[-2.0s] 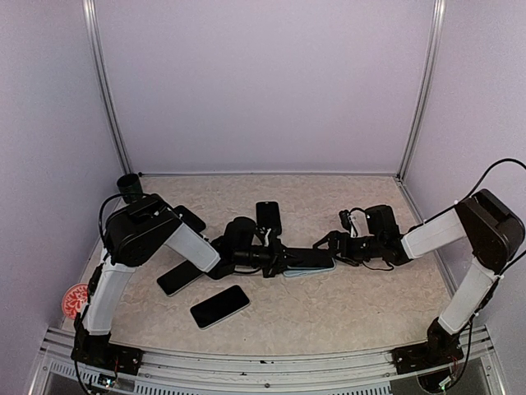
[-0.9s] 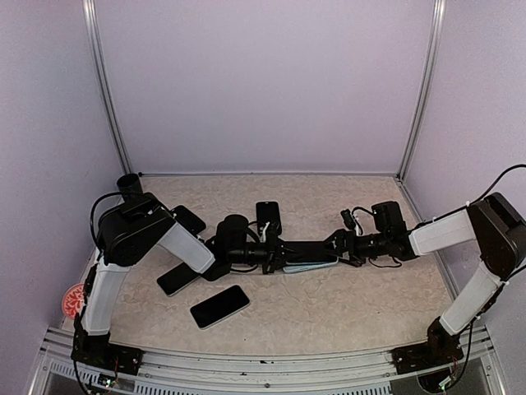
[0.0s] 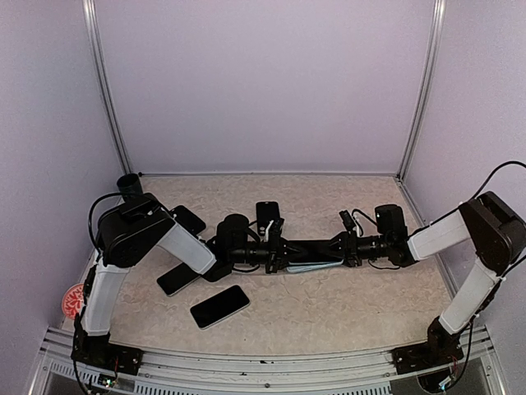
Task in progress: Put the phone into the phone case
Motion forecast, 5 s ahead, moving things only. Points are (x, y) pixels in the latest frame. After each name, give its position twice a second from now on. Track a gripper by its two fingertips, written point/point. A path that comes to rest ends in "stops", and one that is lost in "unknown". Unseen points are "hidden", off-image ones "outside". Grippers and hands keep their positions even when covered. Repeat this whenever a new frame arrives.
robot's left gripper: (306, 256)/(307, 254) (306, 255)/(307, 253) (305, 253)/(306, 251) (303, 255)/(304, 251) (294, 252)/(297, 246) (287, 250)/(290, 243) (281, 238)/(286, 232) (284, 239)/(288, 234) (289, 242)/(292, 237) (294, 249)/(296, 246) (295, 251)/(295, 251)
robot's right gripper: (319, 249)/(324, 256) (320, 249)/(323, 253) (320, 247)/(322, 251) (319, 246)/(320, 248) (319, 246)/(320, 248) (322, 248)/(322, 249) stops

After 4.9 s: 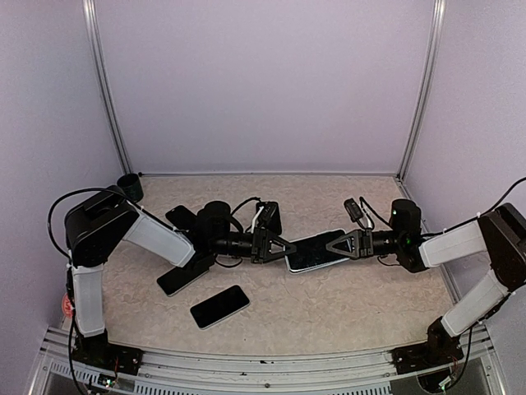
black phone: (316, 250) (316, 250) (317, 242) (319, 234) (320, 233) (320, 234) (321, 235) (320, 237) (320, 240) stops
light blue phone case: (317, 251) (316, 251) (317, 243) (319, 235) (320, 234) (320, 234) (321, 236) (320, 238) (320, 241) stops
robot's left gripper: (295, 251)/(295, 250) (293, 251)/(295, 249) (292, 246)/(296, 243) (297, 249)/(300, 245) (298, 249)/(300, 247) (299, 249)/(299, 248) (294, 245)/(297, 241) (294, 246)/(295, 245) (293, 247)/(296, 244) (267, 219)/(285, 220) (259, 208)/(288, 220)
robot's right gripper: (326, 248)/(326, 248) (326, 247)/(326, 248) (327, 238)/(327, 238) (329, 231)/(328, 231) (329, 230)/(329, 230) (331, 230)/(331, 230) (330, 232)/(330, 232) (329, 236)/(329, 236) (329, 236)/(329, 237) stops

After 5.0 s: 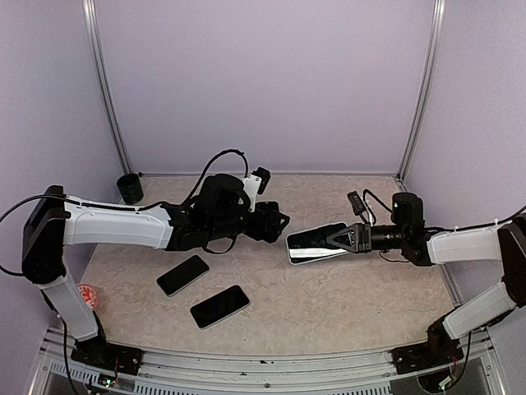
black phone: (318, 244) (318, 244) (313, 247) (309, 249) (306, 251) (305, 250) (305, 249) (304, 249) (303, 247) (301, 240) (310, 223)
light blue phone case: (318, 244) (318, 244) (313, 248) (309, 250) (306, 251) (305, 251) (305, 250) (304, 250) (303, 247) (301, 241) (310, 224)
robot's left gripper: (258, 207)/(287, 220) (279, 213)/(300, 246) (303, 227)/(314, 268) (312, 229)/(321, 269) (309, 231)/(320, 269) (310, 234)/(320, 272) (311, 235)/(321, 273) (312, 235)/(322, 266) (311, 234)/(322, 268) (288, 223)/(305, 258) (259, 203)/(285, 231)
robot's right gripper: (327, 240)/(328, 240) (327, 240)/(327, 241) (320, 247)/(321, 247) (315, 248)/(316, 248) (311, 252)/(312, 252) (310, 248)/(310, 248) (310, 249)/(311, 249) (310, 249)/(311, 249) (309, 248)/(310, 249) (308, 238)/(309, 238) (317, 223)/(319, 224)

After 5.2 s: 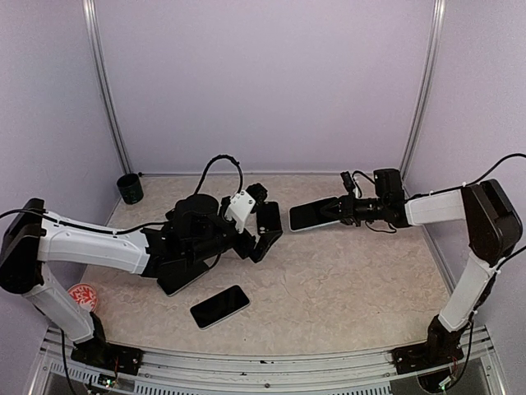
black phone: (316, 214) (325, 198) (326, 192) (325, 193) (325, 193) (325, 196) stops
light blue phone case: (316, 215) (325, 199) (326, 193) (325, 194) (325, 195) (325, 197) stops
robot's left gripper: (254, 206)/(281, 233) (245, 208)/(273, 233) (245, 210)/(273, 234) (245, 212)/(274, 237) (246, 214)/(274, 239) (245, 216)/(274, 241) (244, 218)/(273, 242) (243, 216)/(274, 239) (236, 215)/(267, 238) (231, 241)/(258, 266) (229, 270)/(251, 299)
robot's right gripper: (322, 210)/(323, 212) (331, 195)/(333, 197) (332, 189)/(333, 190) (328, 187)/(332, 191) (329, 183)/(336, 190) (331, 184)/(342, 194) (334, 186)/(349, 196) (343, 186)/(363, 194) (319, 209)/(344, 210) (300, 230)/(323, 224) (298, 231)/(318, 223)

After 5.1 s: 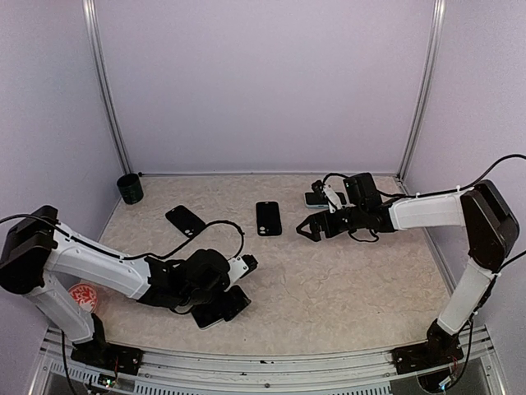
black phone with silver edge: (219, 306) (219, 306) (219, 306) (219, 306) (220, 306) (233, 300) (258, 292) (273, 291) (275, 286) stops
robot's left gripper: (228, 273)/(249, 301) (232, 279)/(251, 305) (236, 282)/(254, 306) (235, 285)/(252, 307) (232, 288)/(247, 306) (244, 279)/(258, 298) (282, 275)/(292, 297) (291, 275)/(300, 298) (292, 265)/(302, 289) stops
robot's right gripper: (298, 230)/(318, 222) (297, 230)/(318, 223) (297, 232)/(318, 224) (297, 231)/(317, 224) (297, 232)/(317, 224) (298, 231)/(319, 223) (312, 221)/(336, 218) (319, 242)/(339, 244) (306, 253)/(321, 256) (292, 271)/(304, 273) (286, 276)/(294, 278)

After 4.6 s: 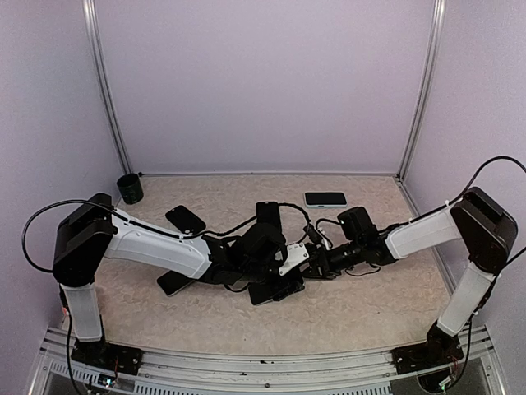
black phone with silver edge: (276, 286) (276, 286) (277, 285) (279, 281) (283, 272) (287, 262) (296, 245) (308, 226) (308, 220) (302, 222) (295, 227)
robot's left gripper: (292, 264)/(302, 288) (292, 264)/(302, 288) (292, 264)/(303, 288) (291, 261)/(303, 288) (285, 251)/(302, 283) (250, 196)/(283, 221) (244, 194)/(275, 209) (255, 204)/(277, 216) (267, 224)/(279, 231) (274, 225)/(283, 229) (280, 227)/(286, 230)
robot's right gripper: (291, 273)/(302, 275) (286, 276)/(293, 278) (286, 276)/(289, 277) (286, 275)/(287, 275) (285, 274)/(286, 275) (295, 259)/(296, 259) (311, 236)/(312, 236) (324, 221)/(324, 221) (325, 218)/(325, 218) (320, 218)/(320, 218) (312, 225)/(312, 224)

